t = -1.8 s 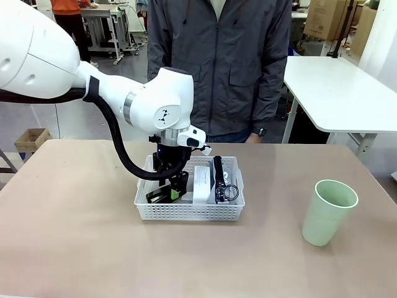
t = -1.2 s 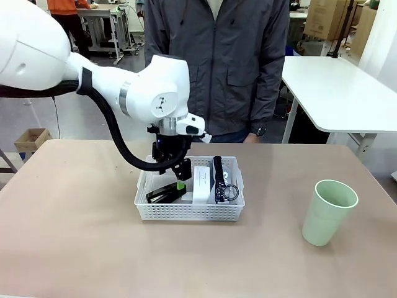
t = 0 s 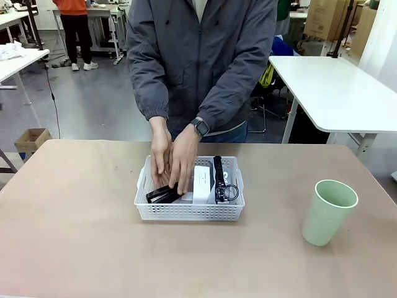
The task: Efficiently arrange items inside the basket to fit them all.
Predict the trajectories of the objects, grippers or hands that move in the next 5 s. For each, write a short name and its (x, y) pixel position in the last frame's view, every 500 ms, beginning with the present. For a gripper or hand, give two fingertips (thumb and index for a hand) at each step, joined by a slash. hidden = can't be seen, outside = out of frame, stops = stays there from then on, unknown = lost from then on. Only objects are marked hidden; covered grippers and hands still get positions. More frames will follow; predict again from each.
black stapler: (166, 194) (170, 189) (188, 189) stops
hand on the left: (161, 172)/(163, 188) (169, 181)/(162, 189) (189, 180)/(181, 189) (182, 120)/(178, 125) (156, 149)/(151, 158) (147, 149)/(143, 158) (151, 148)/(147, 156) (151, 149)/(146, 158) (168, 148)/(163, 157) (179, 147)/(174, 156) (181, 146)/(176, 155)
hand on the right: (174, 179)/(171, 188) (172, 171)/(181, 188) (205, 122)/(200, 129) (237, 144)/(239, 153) (225, 148)/(229, 156) (230, 147)/(233, 156) (228, 148)/(232, 156) (232, 149)/(236, 158) (246, 150)/(249, 158) (253, 150)/(257, 159) (251, 150)/(255, 158)
robot's right gripper: outside outside outside outside outside outside outside outside (378, 198)/(395, 223) (356, 222)/(384, 252) (358, 221)/(385, 252)

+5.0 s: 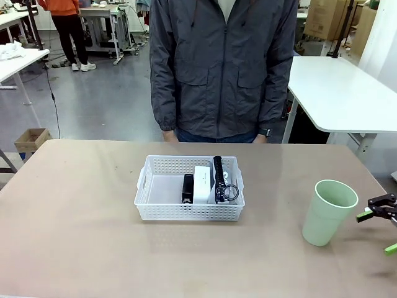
light green cup: (329, 212) (329, 212) (329, 212) (328, 212) (325, 210) (322, 210) (322, 210) (323, 211) (328, 211) (329, 195) (325, 173)
robot's right gripper: (358, 221)/(385, 252) (346, 204)/(363, 232) (331, 213)/(344, 239) (320, 216)/(335, 242) (311, 211)/(326, 237) (305, 204)/(322, 229) (304, 200)/(321, 225) (307, 214)/(311, 219) (307, 206)/(325, 229) (313, 182)/(330, 202) (303, 163)/(317, 180)

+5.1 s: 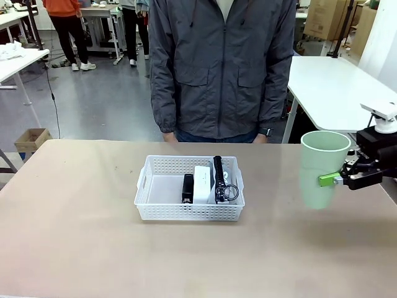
light green cup: (324, 169) (327, 169) (304, 160) (239, 148) (178, 151) (172, 156) (174, 160) (171, 163) (169, 171) (170, 177) (166, 181)
robot's right gripper: (303, 163)/(318, 180) (307, 163)/(321, 180) (289, 156)/(300, 167) (230, 148)/(230, 149) (175, 158)/(159, 148) (180, 164)/(153, 158) (181, 163)/(152, 158) (182, 161)/(153, 157) (183, 170)/(155, 167) (184, 174)/(158, 172) (179, 180)/(153, 178)

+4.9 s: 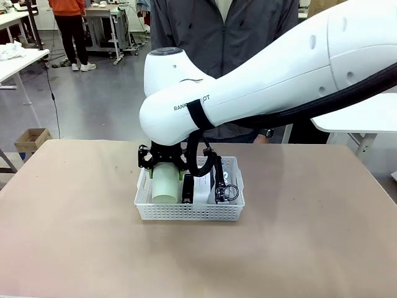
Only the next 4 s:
robot's right gripper: (179, 179)/(153, 177) (179, 184)/(153, 182) (180, 185)/(154, 183) (180, 185)/(153, 183) (180, 180)/(152, 177) (205, 146)/(172, 140) (270, 130)/(255, 101) (353, 159)/(351, 123) (377, 164)/(381, 131)

